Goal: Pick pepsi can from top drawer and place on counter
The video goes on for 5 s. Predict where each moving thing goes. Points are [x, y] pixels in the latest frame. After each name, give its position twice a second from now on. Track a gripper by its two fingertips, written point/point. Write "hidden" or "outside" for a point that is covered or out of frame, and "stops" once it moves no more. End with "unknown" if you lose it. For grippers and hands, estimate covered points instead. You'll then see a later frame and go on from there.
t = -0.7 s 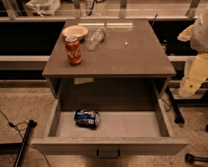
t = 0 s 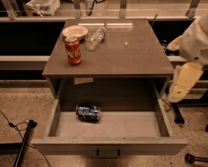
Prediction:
blue pepsi can: [88, 113] [88, 113] [88, 113] [88, 113] [88, 114] [88, 114] [88, 114] [88, 114] [87, 114] [89, 110] [93, 97]
robot gripper with yellow fingers: [174, 100]/[172, 97] [137, 120]/[134, 116] [117, 126]/[116, 120] [107, 125]/[107, 118] [96, 124]/[98, 115] [91, 125]/[93, 116] [85, 128]/[88, 116] [86, 129]/[89, 115] [87, 126]/[90, 113] [89, 119]/[92, 106] [93, 107]/[97, 92]

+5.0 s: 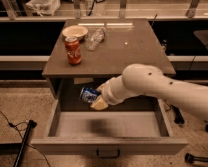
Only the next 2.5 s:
blue pepsi can: [93, 97] [110, 80] [126, 62] [131, 58] [137, 47] [137, 53]
robot gripper with yellow fingers: [93, 107]/[97, 92] [110, 90]/[112, 75] [127, 72]/[128, 58] [131, 66]/[132, 55] [136, 55]/[137, 45] [134, 57]/[136, 47]

